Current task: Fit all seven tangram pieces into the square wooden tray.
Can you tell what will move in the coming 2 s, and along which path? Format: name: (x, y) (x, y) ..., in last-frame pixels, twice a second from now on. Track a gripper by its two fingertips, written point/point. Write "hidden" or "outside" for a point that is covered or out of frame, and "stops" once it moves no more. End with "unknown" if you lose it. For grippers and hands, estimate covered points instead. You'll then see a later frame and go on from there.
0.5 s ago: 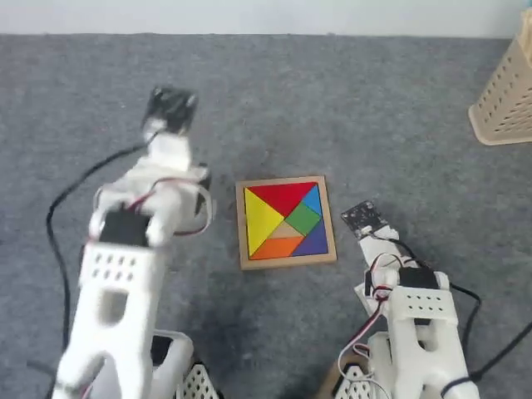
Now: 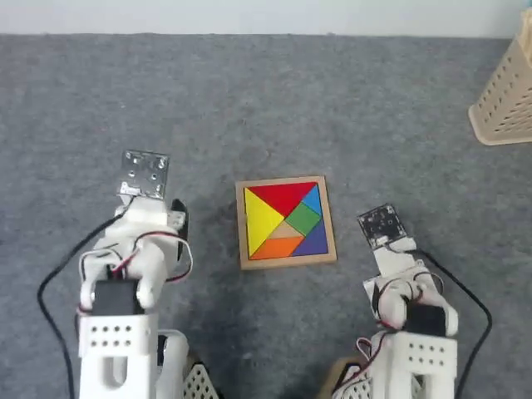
left gripper: (176, 199)/(165, 199) (180, 214)/(170, 213) (181, 212)/(172, 212) (182, 218)/(173, 217) (182, 218)/(173, 217)

